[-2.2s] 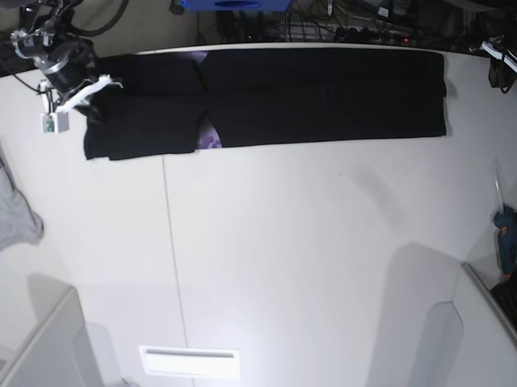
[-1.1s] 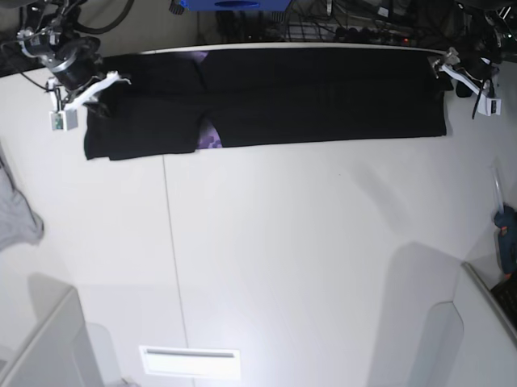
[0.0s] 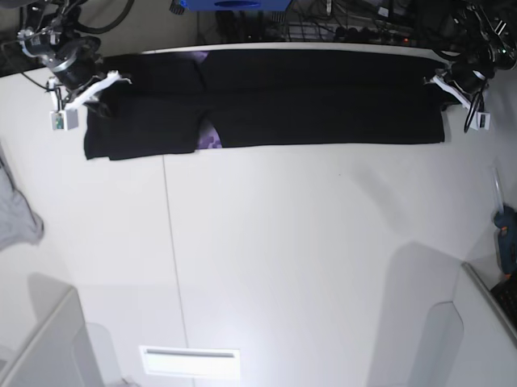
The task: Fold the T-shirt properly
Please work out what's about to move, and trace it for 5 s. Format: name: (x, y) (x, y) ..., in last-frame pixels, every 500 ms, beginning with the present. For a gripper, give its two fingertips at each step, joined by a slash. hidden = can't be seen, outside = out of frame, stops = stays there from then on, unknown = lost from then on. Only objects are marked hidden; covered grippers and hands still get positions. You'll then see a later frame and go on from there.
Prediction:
black T-shirt with sun print: (264, 102) (282, 103) (288, 103) (275, 103) (259, 103) (255, 103) (247, 103) stops
robot's left gripper: (431, 108)/(429, 108) (463, 119)/(461, 119) (456, 115)/(453, 115) (408, 104)/(405, 103) (366, 106)/(363, 105) (348, 107)/(345, 106) (315, 114)/(312, 113) (303, 112)/(300, 111) (303, 113)/(300, 111) (300, 111)/(297, 110) (295, 119)/(270, 106)
robot's right gripper: (108, 121)/(108, 121) (109, 121)/(108, 121) (130, 123)/(129, 123) stops

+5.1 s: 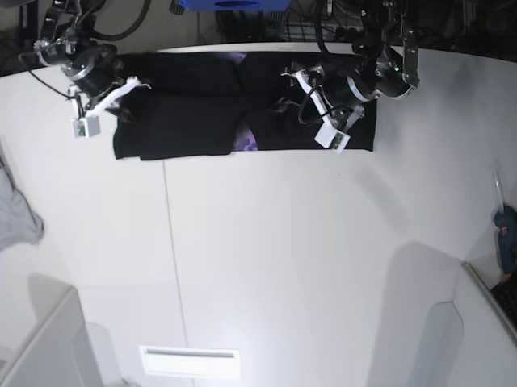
black T-shirt with sun print: (243, 103) (243, 103) (243, 103) (243, 103) (243, 103) (245, 107) (224, 114) (210, 119) (215, 122) (221, 125) (214, 129)
robot's left gripper: (296, 119)/(271, 106) (376, 124)/(376, 124) (435, 113)/(435, 113) (416, 97)/(416, 97) (387, 103)/(387, 103) (363, 109)/(362, 108) (338, 114)/(338, 114) (307, 118)/(307, 118) (307, 128)/(307, 127) (303, 130)/(303, 130) (278, 139)/(278, 139)
robot's right gripper: (132, 126)/(132, 126) (132, 125)/(110, 123) (128, 128)/(105, 124) (134, 120)/(112, 115) (151, 115)/(129, 112) (142, 123)/(139, 122) (119, 136)/(116, 136) (116, 146)/(112, 146) (153, 145)/(150, 146) (189, 148)/(186, 148) (162, 156)/(159, 156)

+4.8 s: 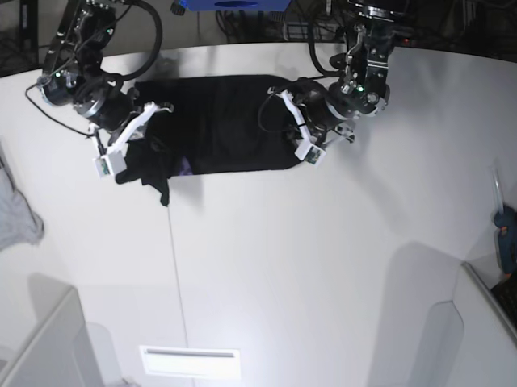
black T-shirt with sun print: (213, 128) (215, 130) (217, 132) (220, 132) (223, 132) (225, 131) (227, 131) stops
robot's left gripper: (283, 134)/(283, 134) (261, 140)/(261, 140) (263, 139)/(263, 138) (263, 138)/(263, 138) (270, 135)/(270, 135) (311, 115)/(311, 115) (364, 105)/(364, 105) (381, 106)/(381, 106) (391, 109)/(391, 108) (404, 111)/(403, 111) (406, 113)/(406, 113)
robot's right gripper: (166, 153)/(163, 153) (159, 163)/(156, 163) (175, 156)/(172, 156) (211, 150)/(208, 150) (223, 153)/(220, 153) (219, 152)/(216, 153) (247, 147)/(243, 148) (255, 145)/(251, 146) (266, 141)/(248, 147) (283, 130)/(264, 140) (335, 120)/(317, 135)

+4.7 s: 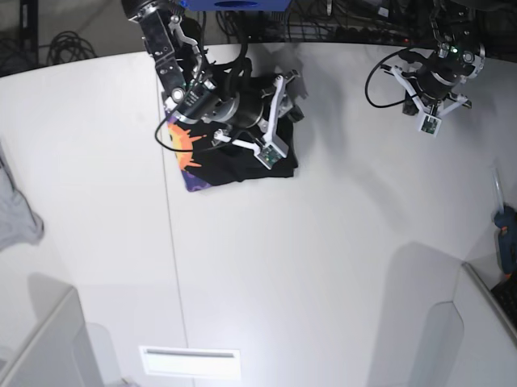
robot's left gripper: (404, 112)/(404, 112) (410, 113)/(410, 113) (424, 97)/(424, 97) (426, 100)/(426, 99) (412, 100)/(412, 100) (364, 110)/(364, 110) (351, 125)/(324, 109) (311, 130)/(286, 116) (288, 135)/(263, 128) (272, 136)/(257, 133) (267, 143)/(263, 142)
robot's right gripper: (300, 123)/(281, 136) (345, 120)/(328, 137) (214, 187)/(213, 187) (220, 154)/(220, 155) (259, 150)/(259, 150) (275, 156)/(274, 156) (207, 170)/(206, 170) (165, 171)/(165, 171) (160, 169)/(160, 169) (141, 173)/(141, 173) (111, 170)/(110, 170)

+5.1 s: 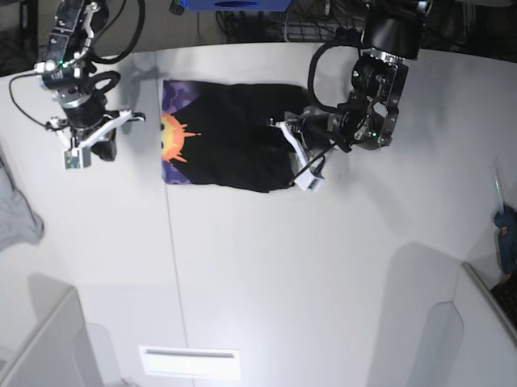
black T-shirt with sun print: (231, 135) (247, 125) (248, 130) (258, 132) (260, 131) (260, 135) stops
robot's left gripper: (265, 143)/(261, 142) (275, 155)/(271, 151) (266, 173)/(264, 167) (260, 166)/(262, 160) (261, 164)/(262, 158) (255, 182)/(259, 164) (248, 248)/(247, 214) (347, 211)/(346, 211) (383, 107)/(383, 107) (369, 6)/(369, 5) outside
robot's right gripper: (108, 163)/(108, 163) (111, 138)/(111, 138) (101, 112)/(101, 111) (113, 101)/(112, 101) (113, 102)/(112, 102) (113, 102)/(112, 102) (113, 102)/(112, 102) (95, 93)/(95, 93) (101, 32)/(101, 32) outside outside

